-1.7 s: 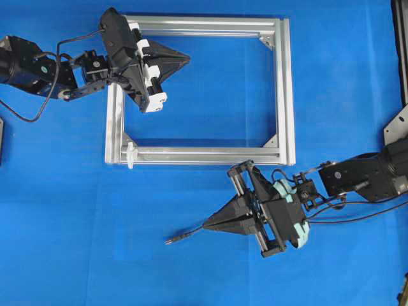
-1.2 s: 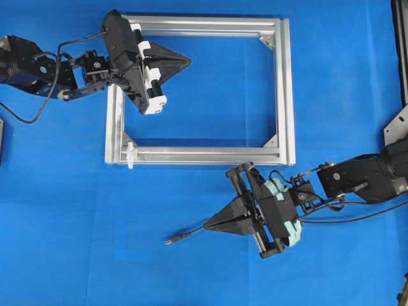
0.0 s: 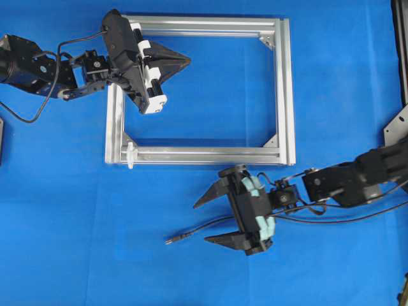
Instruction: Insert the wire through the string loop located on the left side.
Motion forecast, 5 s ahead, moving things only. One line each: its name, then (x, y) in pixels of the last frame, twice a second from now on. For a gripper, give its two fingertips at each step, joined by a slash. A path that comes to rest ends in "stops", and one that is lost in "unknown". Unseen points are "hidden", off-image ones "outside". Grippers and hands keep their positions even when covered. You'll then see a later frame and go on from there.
black wire with plug: (287, 219) (287, 219) (286, 220) (286, 219) (287, 217) (287, 216) (287, 216) (287, 216) (283, 197) (279, 175) (274, 171)
robot's right gripper: (206, 245)/(196, 206) (202, 245)/(193, 209) (197, 232)/(196, 232) (200, 231)/(200, 230) (203, 228)/(203, 227) (203, 228)/(203, 227) (204, 228)/(204, 228) (204, 228)/(204, 227) (196, 197)/(196, 197) (193, 152)/(193, 152) (188, 151)/(188, 150)

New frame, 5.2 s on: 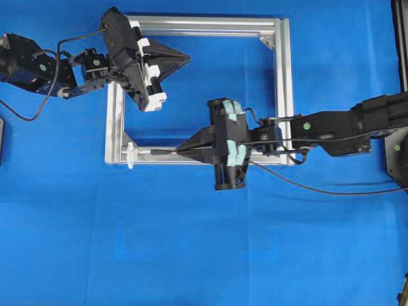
black wire with plug: (271, 171) (265, 175) (265, 175) (265, 175) (265, 175) (261, 178) (257, 180) (254, 182) stops
robot's left gripper: (184, 62)/(185, 65) (184, 62)/(185, 64) (184, 62)/(185, 64) (184, 61)/(185, 64) (184, 61)/(185, 64) (184, 61)/(185, 64) (184, 61)/(185, 64) (179, 60)/(180, 63) (127, 66)/(128, 68) (103, 69)/(104, 71) (112, 111)/(113, 114)
robot's right gripper: (178, 152)/(178, 151) (168, 152)/(168, 151) (168, 152)/(168, 151) (168, 152)/(168, 151) (168, 152)/(168, 152) (154, 156)/(154, 156) (136, 156)/(136, 156) stops

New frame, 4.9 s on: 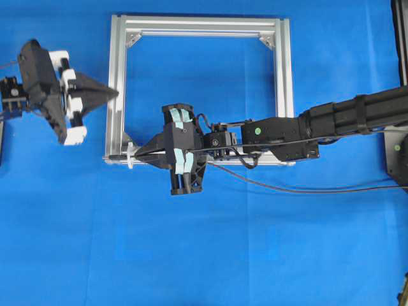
black wire with plug: (254, 182) (254, 182) (254, 182) (254, 182) (254, 182) (254, 182) (254, 182) (253, 182) (252, 181) (252, 180) (241, 180)
robot's left gripper: (111, 97)/(111, 100) (108, 151)/(108, 154) (107, 157)/(105, 165) (111, 138)/(103, 182) (111, 139)/(105, 181) (113, 140)/(107, 181) (113, 140)/(107, 181) (113, 138)/(108, 176) (113, 152)/(112, 158) (111, 151)/(110, 158) (82, 149)/(81, 156)
robot's right gripper: (136, 156)/(136, 156) (135, 156)/(135, 155) (135, 156)/(135, 155) (136, 156)/(136, 155) (136, 156)/(136, 155) (135, 156)/(135, 155) (135, 156)/(135, 155) (136, 156)/(136, 155) (135, 154)/(135, 154) (135, 175)/(135, 134) (135, 176)/(135, 134)

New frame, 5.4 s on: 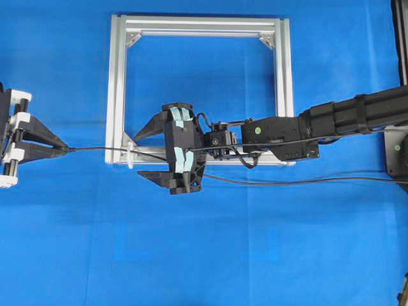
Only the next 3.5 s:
black wire with plug: (228, 181) (228, 182) (237, 179) stops
robot's left gripper: (59, 147)/(57, 154) (60, 148)/(59, 155) (63, 134)/(57, 170) (65, 129)/(58, 167) (62, 125)/(54, 164) stops
robot's right gripper: (135, 176)/(135, 134) (135, 176)/(135, 134) (135, 176)/(135, 134) (131, 170)/(132, 125) (131, 167)/(131, 118) stops

